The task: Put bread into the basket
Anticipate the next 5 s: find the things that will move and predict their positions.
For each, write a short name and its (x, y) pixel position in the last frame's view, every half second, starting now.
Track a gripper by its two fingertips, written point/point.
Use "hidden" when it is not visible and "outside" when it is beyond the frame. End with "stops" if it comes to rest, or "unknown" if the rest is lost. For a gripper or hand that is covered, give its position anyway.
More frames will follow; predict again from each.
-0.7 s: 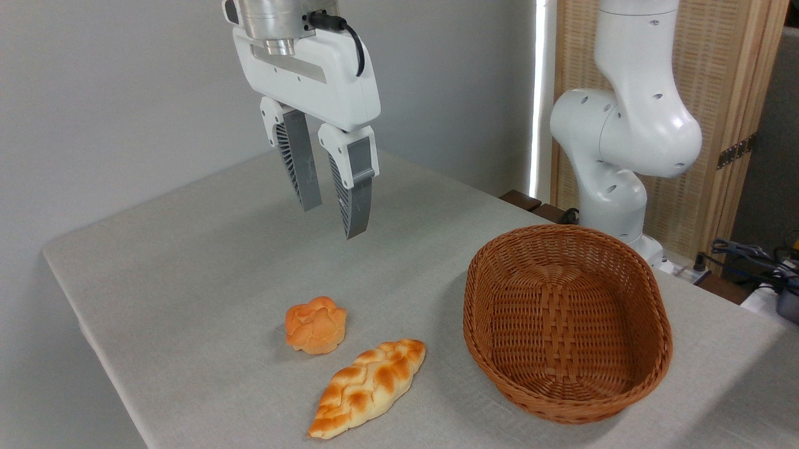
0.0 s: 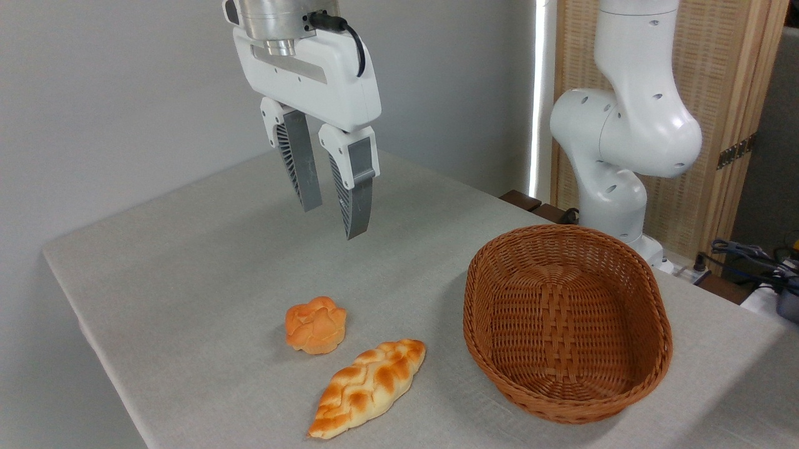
round orange bread roll: (315, 326) (315, 326) (315, 326) (315, 326) (314, 325) (311, 322) (403, 229) (522, 236) (554, 255) (557, 265) (566, 269)
white gripper with gray fingers: (312, 208)/(356, 236) (308, 237)/(347, 267) (304, 266)/(338, 298) (300, 294)/(330, 329) (309, 307)/(333, 337) (310, 308)/(325, 326) (407, 221)/(413, 233) (529, 226)/(530, 241) (565, 239)/(560, 257) (558, 236)/(552, 263) (503, 217)/(503, 243)

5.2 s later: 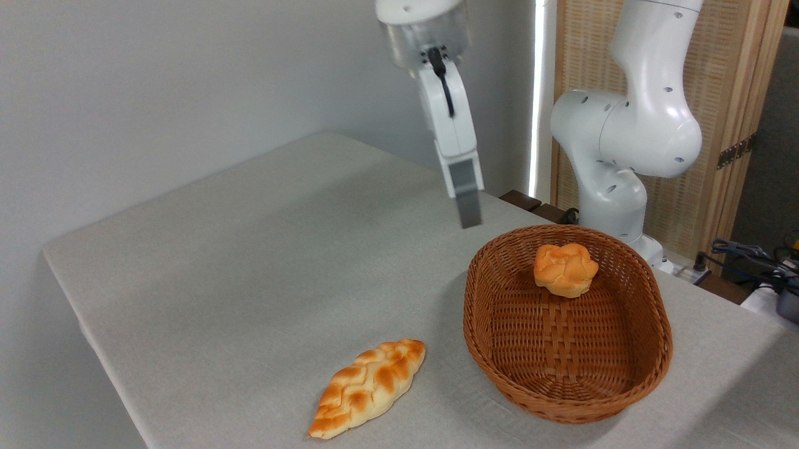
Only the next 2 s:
white gripper with gray fingers: (467, 206)/(472, 227) (347, 188)/(387, 224) (321, 205)/(366, 234) stops

